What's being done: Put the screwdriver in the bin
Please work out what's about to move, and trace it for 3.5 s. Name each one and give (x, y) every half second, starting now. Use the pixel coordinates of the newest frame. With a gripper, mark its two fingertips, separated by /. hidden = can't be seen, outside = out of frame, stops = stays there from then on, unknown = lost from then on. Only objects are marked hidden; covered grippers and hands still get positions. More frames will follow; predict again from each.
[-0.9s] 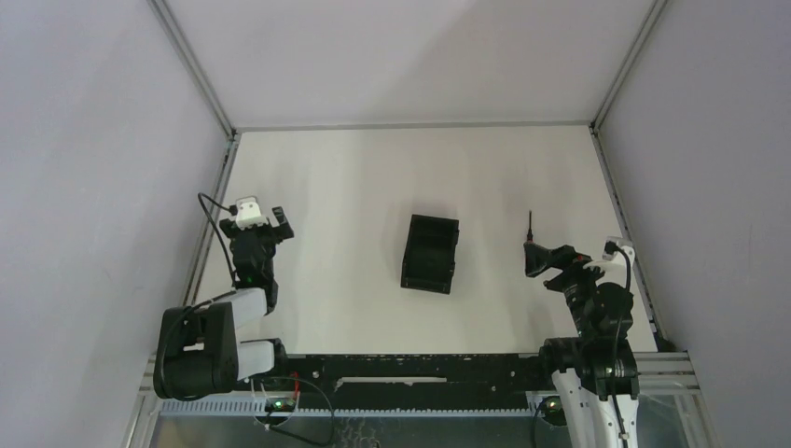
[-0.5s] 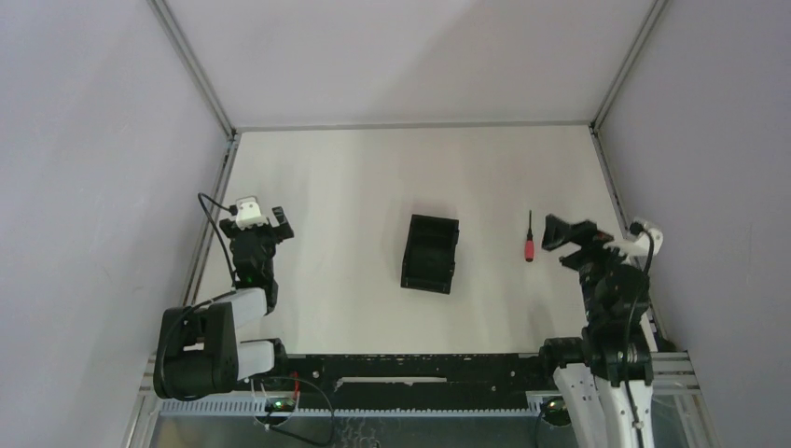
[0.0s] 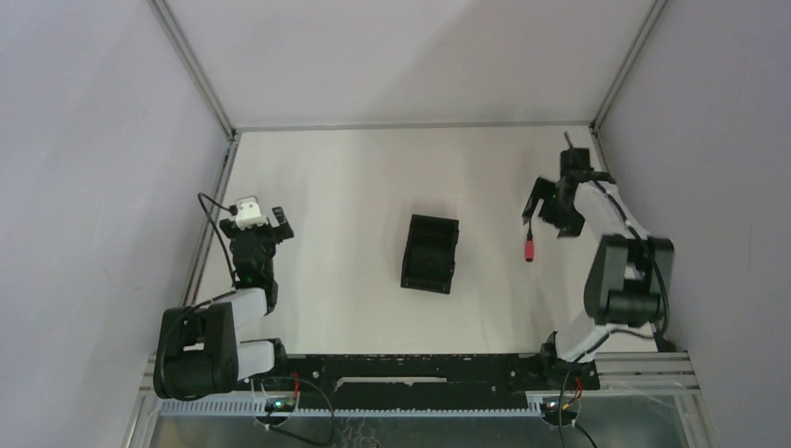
red-handled screwdriver: (529, 238) (529, 238) (538, 230) (466, 232) (433, 252) (432, 256) stops
right gripper: (525, 220)/(560, 235) (524, 239)/(539, 244) (532, 236)/(542, 238) (461, 239)/(473, 239) (429, 256)/(441, 253) (426, 258)/(440, 256) (459, 231)/(481, 232) (491, 253)/(514, 259)

